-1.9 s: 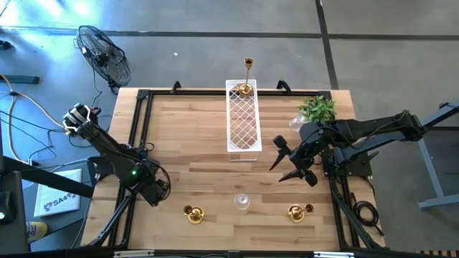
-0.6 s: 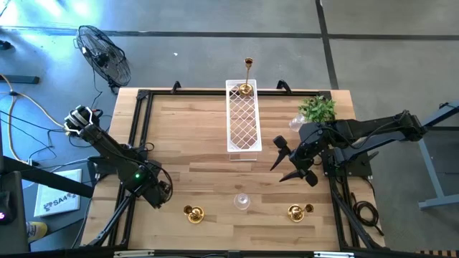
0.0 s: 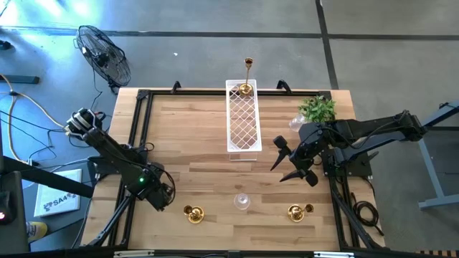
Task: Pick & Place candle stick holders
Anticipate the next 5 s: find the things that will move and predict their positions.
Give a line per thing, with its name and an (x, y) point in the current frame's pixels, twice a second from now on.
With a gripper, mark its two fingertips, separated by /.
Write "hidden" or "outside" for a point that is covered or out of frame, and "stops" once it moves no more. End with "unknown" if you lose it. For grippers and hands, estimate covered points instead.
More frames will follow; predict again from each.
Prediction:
clear wine glass: (166, 187) (167, 186) (167, 184) (169, 178) (169, 178) (169, 178) (169, 178) hidden (169, 178) stops
robot's left gripper: (148, 184)/(161, 190) (149, 185)/(158, 190) (153, 187)/(156, 189) (153, 190)/(156, 192) (150, 191)/(156, 195) (151, 188)/(163, 195) (154, 190)/(166, 198) (150, 188)/(164, 194) (157, 179)/(171, 186) (159, 173)/(171, 181) (161, 172)/(174, 180)

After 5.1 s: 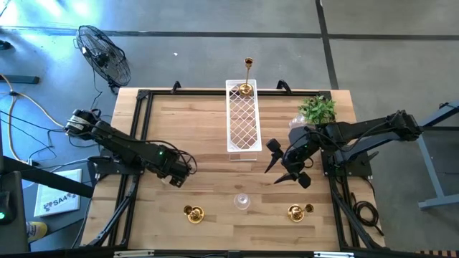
clear wine glass: (169, 178) hidden hidden hidden hidden (202, 114) (226, 98) (238, 94) stops
robot's left gripper: (161, 172)/(174, 180) (162, 173)/(173, 180) (166, 173)/(172, 177) (174, 171)/(180, 176) (181, 145)/(186, 150) (195, 111)/(200, 117) (219, 93)/(223, 99) (229, 91)/(233, 96) (231, 94)/(234, 99) (229, 91)/(233, 96) (232, 95)/(235, 100)

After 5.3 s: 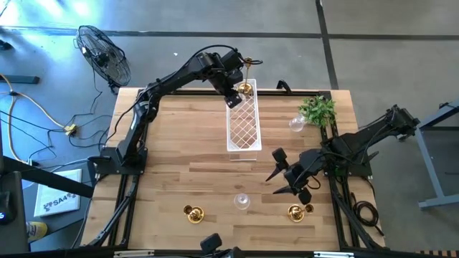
robot's left gripper: (231, 95)/(234, 100) (228, 93)/(232, 98) (228, 92)/(231, 97) (227, 92)/(230, 97) (227, 92)/(230, 97) (228, 91)/(231, 97) (227, 92)/(231, 97) (226, 93)/(230, 98) (226, 91)/(231, 99) (225, 92)/(230, 100) (217, 94)/(223, 103)
robot's right gripper: (273, 193)/(266, 182) (273, 193)/(266, 182) (273, 193)/(266, 182) (273, 193)/(266, 182) (269, 191)/(264, 181) (269, 192)/(263, 181) (269, 192)/(263, 181) (269, 192)/(263, 181) (269, 192)/(263, 181) (267, 186)/(262, 175) (259, 155)/(261, 143)

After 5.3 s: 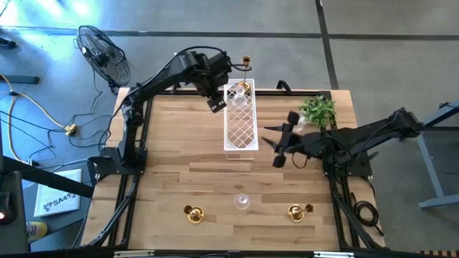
robot's left gripper: (212, 94)/(217, 103) (208, 114)/(212, 126) (194, 126)/(198, 138) stops
robot's right gripper: (261, 137)/(264, 129) (263, 117)/(263, 117) (255, 107)/(255, 107) (246, 103)/(246, 103) (248, 100)/(248, 100) (246, 99)/(246, 99) (241, 101)/(241, 101) stops

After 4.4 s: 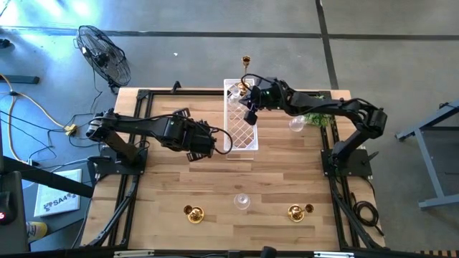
robot's right gripper: (239, 101)/(239, 101) (244, 98)/(244, 98) (239, 101)/(239, 101) (246, 97)/(246, 97) (255, 111)/(255, 110) (273, 139)/(274, 129) (301, 207)/(293, 195) (307, 241)/(305, 229) (312, 245)/(318, 236) (305, 235)/(311, 224) (306, 229)/(312, 219)

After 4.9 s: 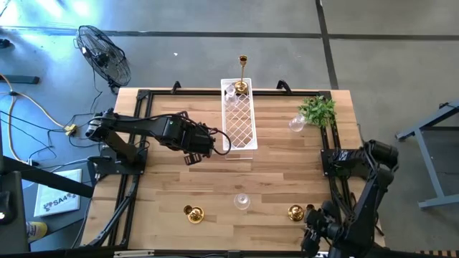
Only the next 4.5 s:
brass candlestick holder: (299, 212) (299, 212) (299, 212) (299, 212) (299, 212) (299, 212) (299, 212) (299, 212) (303, 205) (293, 186)
robot's right gripper: (304, 229)/(310, 219) (306, 224)/(311, 215) (311, 226)/(316, 218) (313, 227)/(316, 221) (309, 224)/(313, 218) (303, 221)/(309, 212) (299, 210)/(307, 200) (298, 203)/(304, 195) (302, 199)/(302, 199) (291, 188)/(291, 188)

